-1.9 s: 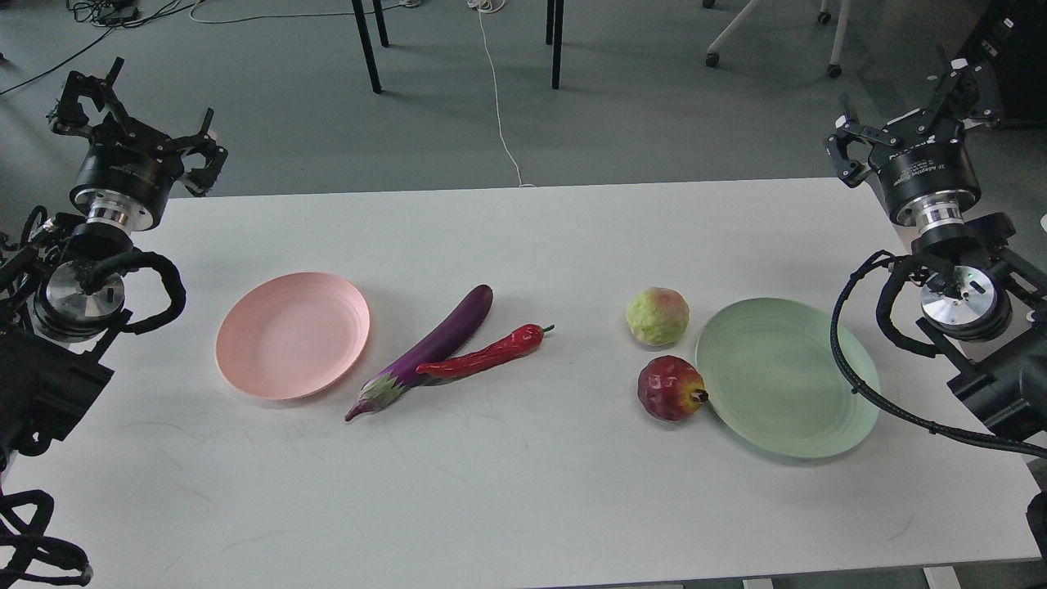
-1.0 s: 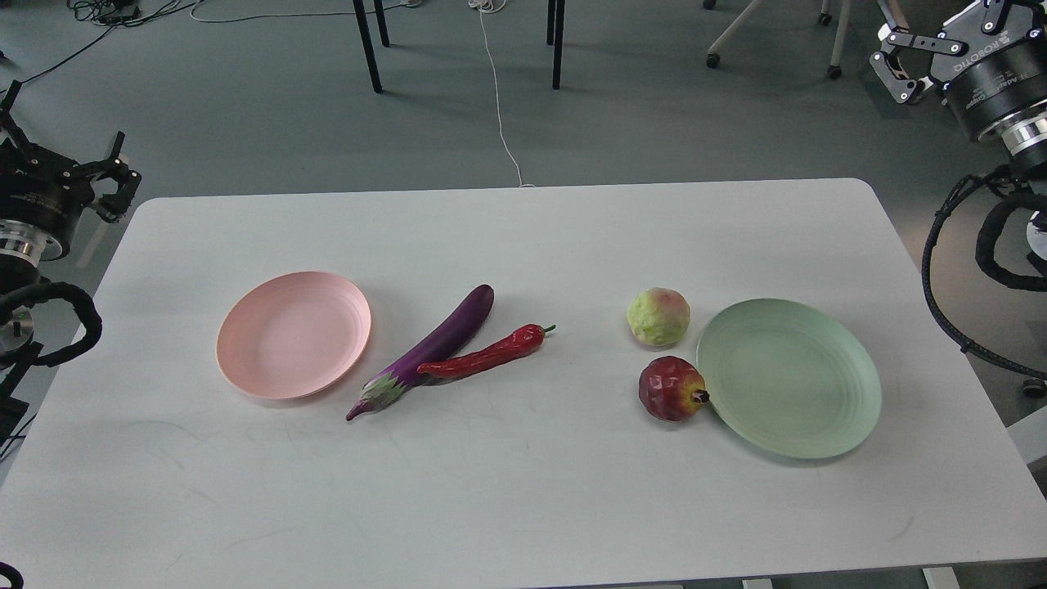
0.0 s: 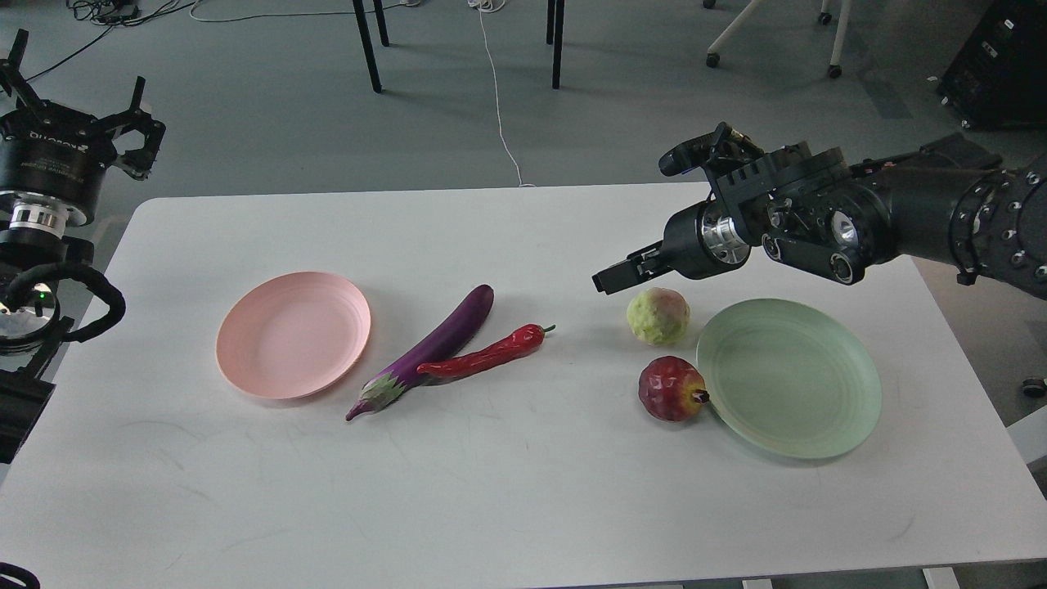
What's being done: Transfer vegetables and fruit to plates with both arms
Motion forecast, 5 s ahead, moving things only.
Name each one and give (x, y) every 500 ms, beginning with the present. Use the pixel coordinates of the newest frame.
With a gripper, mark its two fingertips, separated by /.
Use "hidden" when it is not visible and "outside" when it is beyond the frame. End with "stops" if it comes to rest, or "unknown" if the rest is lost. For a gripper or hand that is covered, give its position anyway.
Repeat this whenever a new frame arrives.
green and pink peach: (658, 316) (656, 317) (671, 282) (735, 307) (796, 331) stops
dark red pomegranate: (671, 388) (671, 388) (671, 388) (671, 388) (671, 388) (671, 388) (671, 388) (671, 388) (682, 374) (703, 335) (755, 369)
robot's left gripper: (27, 35)/(133, 74) (26, 28)/(134, 68) (17, 25)/(126, 65) (11, 25)/(121, 66) (18, 26)/(126, 69) (9, 16)/(119, 60) outside/(108, 57) outside/(107, 63) outside/(82, 43) outside/(81, 35) outside
robot's right gripper: (603, 288)/(652, 264) (630, 321)/(673, 292) (655, 301)/(681, 284) (780, 326)/(814, 307) (796, 343)/(845, 319) (748, 264)/(798, 246) (655, 349)/(695, 319) (642, 385)/(676, 349) (648, 389)/(659, 377) (668, 323)/(679, 313) (750, 368)/(768, 350)

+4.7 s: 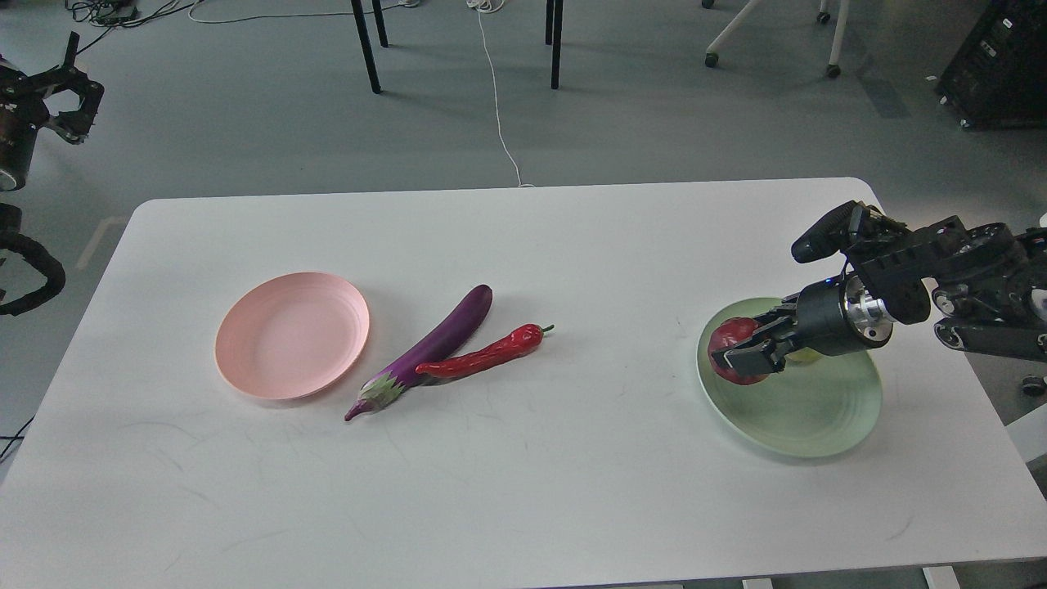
dark red pomegranate: (741, 350) (766, 383) (790, 416) stops
purple eggplant: (425, 352) (425, 352) (425, 352) (425, 352) (425, 352) (425, 352) (425, 352) (425, 351) (427, 348) (416, 325) (330, 284)
robot's left gripper: outside/(67, 29) outside outside outside/(119, 29) (268, 20)/(302, 97) (481, 207)/(440, 208) (508, 328)/(468, 293) (463, 340)/(431, 315) (456, 342)/(442, 331) (461, 313)/(456, 308) (334, 297)/(322, 290)
robot's right gripper: (723, 352)/(734, 341) (761, 388)/(793, 356) (772, 400)/(814, 364) (704, 203)/(753, 200) (751, 6)/(770, 59) outside/(842, 44) (1028, 94)/(941, 151) (1045, 111)/(959, 167) outside/(965, 156) outside/(983, 150) outside/(991, 138)

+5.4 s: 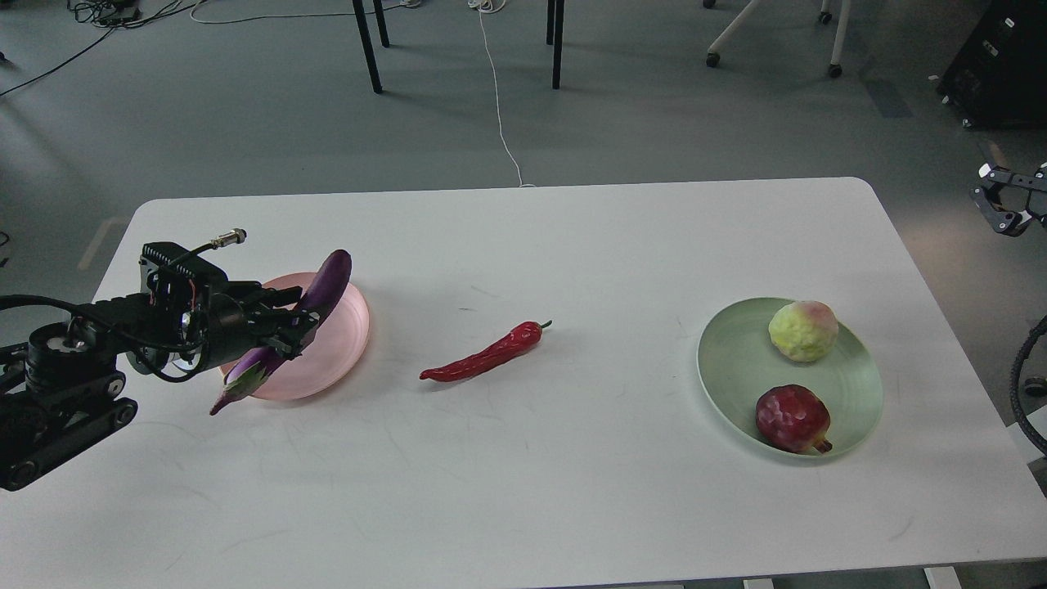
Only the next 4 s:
red chili pepper: (487, 353) (487, 353) (487, 353) (487, 353) (471, 347) (308, 277) (273, 296) (268, 314) (263, 329)
robot's left gripper: (329, 323)/(291, 301) (391, 269)/(355, 242) (538, 376)/(516, 339) (506, 369)/(491, 347) (478, 358)/(474, 353) (311, 288)/(304, 282) (256, 328)/(237, 319) (280, 305)/(226, 287) (213, 37)/(234, 107)
robot's right gripper: outside/(991, 137) outside/(999, 138) outside/(1035, 134) outside/(1035, 131) outside/(1037, 130) outside/(1041, 126) outside/(1036, 123) outside/(1040, 121) outside

